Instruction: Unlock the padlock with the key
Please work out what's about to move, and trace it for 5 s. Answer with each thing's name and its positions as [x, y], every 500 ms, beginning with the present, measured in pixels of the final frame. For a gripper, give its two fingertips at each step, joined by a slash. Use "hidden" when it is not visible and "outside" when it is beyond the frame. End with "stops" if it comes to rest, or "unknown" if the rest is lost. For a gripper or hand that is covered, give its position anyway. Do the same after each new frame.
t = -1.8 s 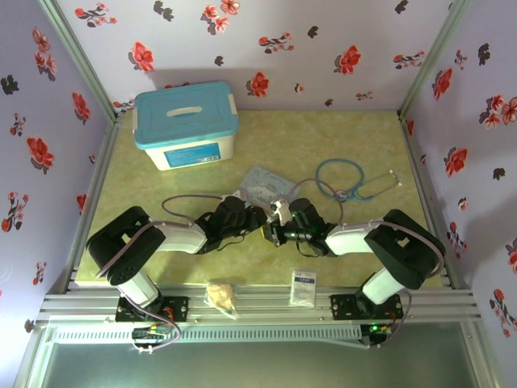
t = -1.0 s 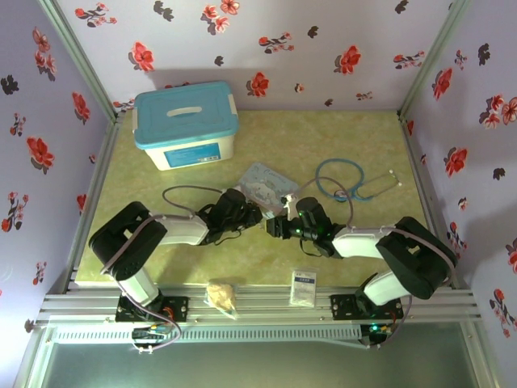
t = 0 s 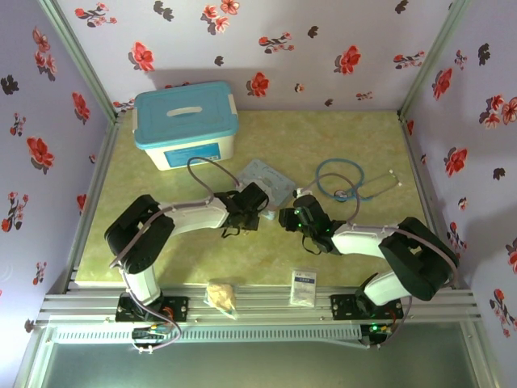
robot's left gripper: [245, 220]/[251, 220] [245, 222]/[252, 224] [247, 224]/[253, 226] [251, 229]/[259, 233] [235, 199]/[250, 200] [227, 207]/[243, 207] [232, 211]/[244, 209] [233, 214]/[244, 213] [227, 216]/[238, 214] stops
robot's right gripper: [283, 212]/[290, 212] [282, 212]/[289, 212] [283, 213]/[289, 213] [282, 213]/[289, 213] [269, 218]/[279, 217] [253, 217]/[265, 216] [272, 205]/[284, 205] [257, 212]/[270, 210] [250, 214]/[263, 212] [254, 216]/[266, 215] [263, 217]/[272, 216]

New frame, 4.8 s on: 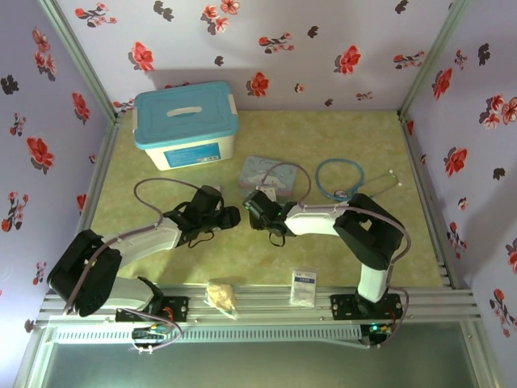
light blue cartoon tin box: [267, 179] [275, 184] [276, 185] [278, 184] [280, 184] [282, 184] [283, 183] [284, 183] [285, 183] stops
brass padlock: hidden hidden hidden [273, 220] [275, 219] [278, 214] [280, 210] [284, 209] [286, 208] stops
robot's left gripper: [226, 217]/[237, 215] [232, 199]/[243, 197] [243, 188]/[257, 188] [249, 181]/[259, 181] [249, 181]/[259, 181] [250, 180]/[259, 180] [250, 178]/[259, 177] [250, 174]/[258, 174] [251, 173]/[258, 172] [247, 177]/[260, 176] [255, 177]/[262, 177]
robot's right gripper: [257, 216]/[267, 215] [277, 218]/[285, 218] [276, 217]/[283, 218] [275, 212]/[279, 213] [277, 211]/[280, 212] [279, 209]/[281, 210] [283, 206]/[284, 207] [286, 203]/[288, 204] stops

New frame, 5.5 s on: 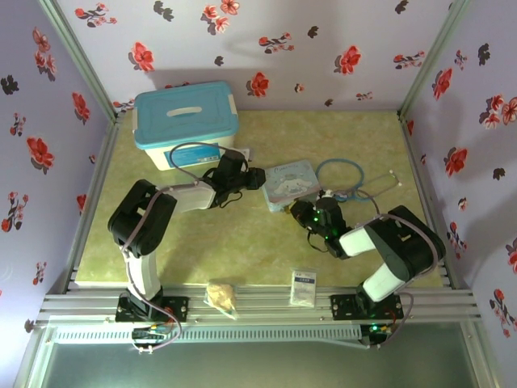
light blue cartoon tin box: [290, 185] [288, 185] [289, 185] [295, 184] [293, 185] [292, 184] [294, 187] [296, 190] [299, 193] [301, 195] [303, 196]
brass padlock: [291, 209] [288, 210] [284, 209] [294, 207] [289, 208] [288, 208] [291, 211] [295, 214] [299, 217] [302, 219] [304, 222]
robot's left gripper: [257, 176]/[262, 176] [248, 175]/[261, 174] [258, 178]/[267, 177] [264, 175]/[270, 174] [253, 175]/[264, 176] [283, 181]/[292, 185] [281, 181]/[290, 185] [281, 178]/[289, 181] stops
robot's right gripper: [293, 205]/[294, 207] [288, 206]/[289, 208] [287, 205]/[288, 206] [299, 204]/[300, 205] [290, 208]/[292, 209] [288, 205]/[289, 206] [293, 209]/[294, 210] [298, 209]/[299, 210] [302, 213]/[303, 214] [302, 215]/[307, 219] [307, 216]/[313, 222]

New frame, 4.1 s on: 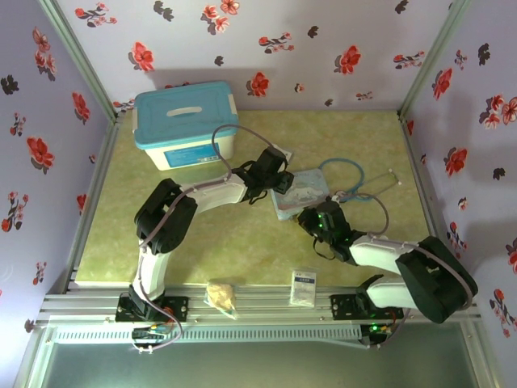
light blue cartoon tin box: [300, 194] [302, 195] [304, 196] [303, 197] [302, 197] [309, 200] [310, 199] [308, 196] [306, 192] [303, 189] [302, 188]
robot's left gripper: [280, 176]/[287, 179] [280, 175]/[287, 178] [278, 177]/[286, 180] [278, 178]/[286, 181] [273, 179]/[283, 183] [281, 186]/[291, 191] [279, 186]/[290, 190] [283, 180]/[295, 183] [289, 183]/[299, 185] [285, 179]/[293, 182] [284, 179]/[292, 181]
robot's right gripper: [302, 215]/[303, 216] [302, 214]/[309, 220] [308, 218]/[313, 223] [296, 222]/[305, 227] [304, 224]/[316, 229] [299, 229]/[312, 231] [301, 228]/[313, 229] [296, 221]/[304, 222] [293, 217]/[299, 219] stops

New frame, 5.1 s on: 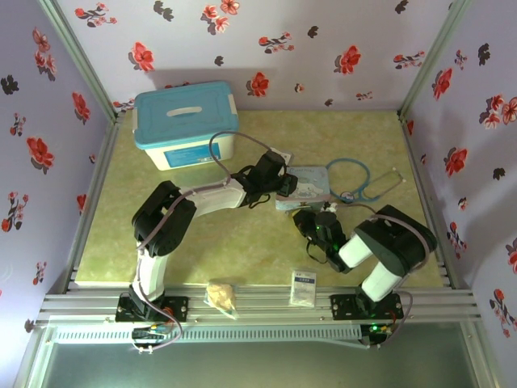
light blue cartoon tin box: [302, 188] [301, 186] [290, 182] [283, 180] [278, 178] stops
brass padlock: [296, 213] [301, 211] [296, 212] [299, 225] [305, 234] [309, 235] [307, 232] [306, 227] stops
robot's left gripper: [284, 179]/[292, 181] [282, 178]/[290, 180] [272, 173]/[280, 175] [266, 171]/[274, 172] [259, 170]/[272, 171] [244, 157]/[259, 158] [223, 183]/[238, 183] [222, 181]/[237, 182] [188, 175]/[214, 174] [143, 179]/[173, 177] [133, 172]/[162, 167]
robot's right gripper: [296, 213]/[297, 214] [303, 211]/[303, 212] [299, 212]/[300, 212] [297, 227]/[298, 228] [308, 231]/[315, 236] [311, 231]/[320, 236] [309, 229]/[319, 233] [306, 210]/[315, 215] [320, 194]/[346, 200] [361, 190]/[388, 201] [353, 180]/[379, 188]

